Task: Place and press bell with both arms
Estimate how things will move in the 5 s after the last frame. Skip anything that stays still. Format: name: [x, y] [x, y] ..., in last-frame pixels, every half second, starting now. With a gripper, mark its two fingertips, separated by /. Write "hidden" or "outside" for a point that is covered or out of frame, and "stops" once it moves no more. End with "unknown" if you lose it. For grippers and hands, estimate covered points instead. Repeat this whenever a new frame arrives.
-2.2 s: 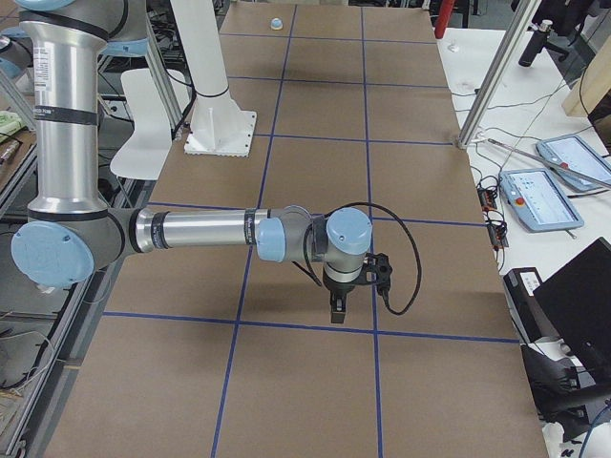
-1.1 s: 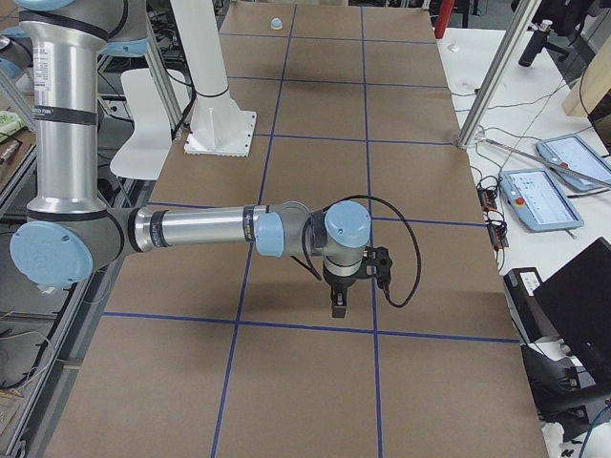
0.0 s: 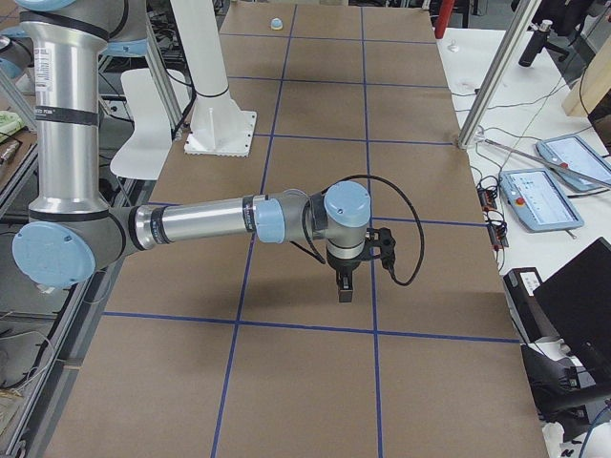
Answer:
robot's left gripper: outside outside/[311, 5] [284, 4]/[299, 13] [283, 16]/[298, 21] [281, 21]/[296, 24] [278, 22]/[294, 24] [276, 24]/[291, 26] [275, 27]/[290, 29] stops

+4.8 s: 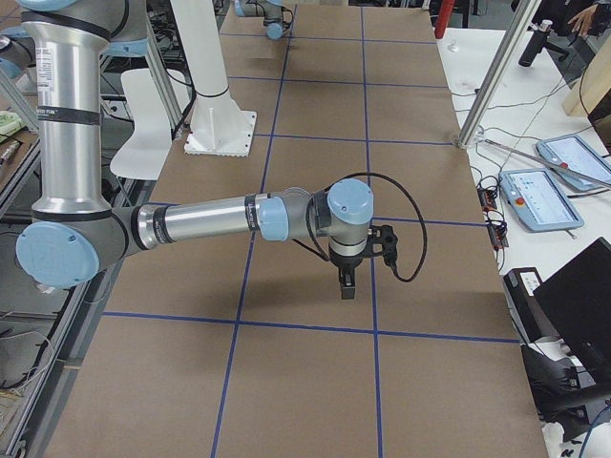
small blue bell: hidden hidden hidden hidden hidden hidden hidden [368, 57] [367, 92] [365, 122] [361, 129]
robot's left gripper: [272, 26]/[286, 28] [272, 27]/[286, 29] [274, 26]/[284, 27] [272, 16]/[282, 20] [286, 13]/[296, 19] [331, 17]/[339, 25] [365, 31]/[370, 40] [371, 57]/[372, 63] [370, 100]/[368, 106] [372, 125]/[369, 132] [371, 133]/[369, 141]

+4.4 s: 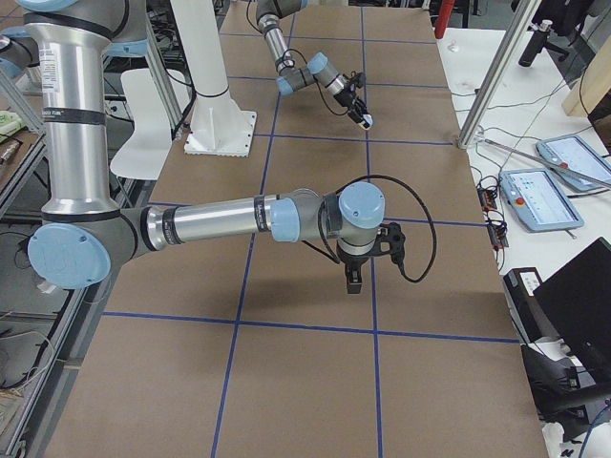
small blue bell: [366, 121] [361, 128] [357, 134] hidden hidden hidden [355, 137] stops
robot's left gripper: [371, 123]/[369, 129] [372, 133]/[369, 140] [369, 134]/[365, 143] [369, 130]/[365, 140] [391, 110]/[388, 121] [400, 78]/[396, 90] [388, 49]/[383, 60] [374, 32]/[368, 43] [364, 14]/[358, 25] [361, 10]/[355, 20] [361, 10]/[355, 20]
robot's right gripper: [349, 254]/[352, 286] [349, 254]/[351, 287] [348, 255]/[351, 287] [349, 253]/[353, 285] [368, 225]/[373, 255] [385, 164]/[389, 186] [382, 125]/[382, 138] [367, 124]/[367, 124] [364, 125]/[364, 125] [360, 126]/[360, 126] [358, 128]/[358, 128]

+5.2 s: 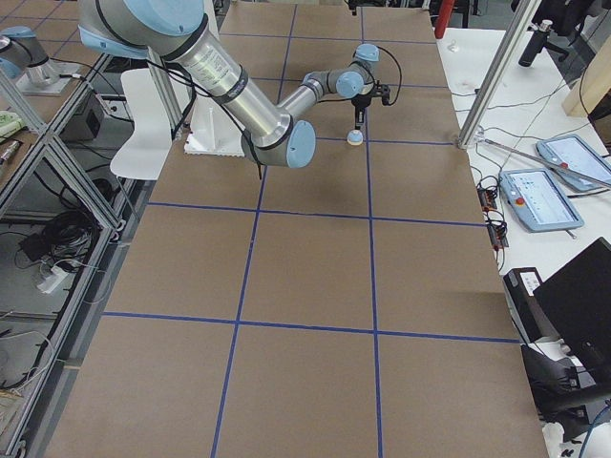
robot's right gripper: [357, 130]/[357, 130] [357, 133]/[357, 133] [357, 134]/[357, 134] [357, 135]/[357, 135] [357, 134]/[357, 134] [357, 134]/[357, 134] [357, 134]/[357, 134] [356, 134]/[356, 134] [365, 126]/[365, 126] [371, 145]/[372, 154] [374, 185]/[382, 205]

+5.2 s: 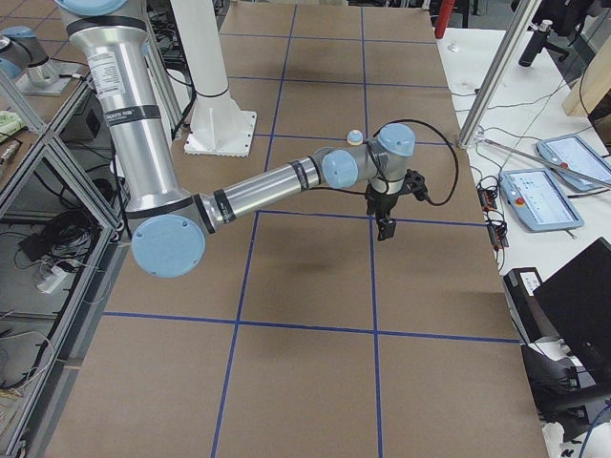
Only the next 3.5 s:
robot's left gripper: outside/[349, 6] outside/[343, 0] outside stops
robot's right gripper: [370, 217]/[380, 241] [340, 280]/[352, 310] [330, 299]/[338, 332] [325, 300]/[329, 334] stops

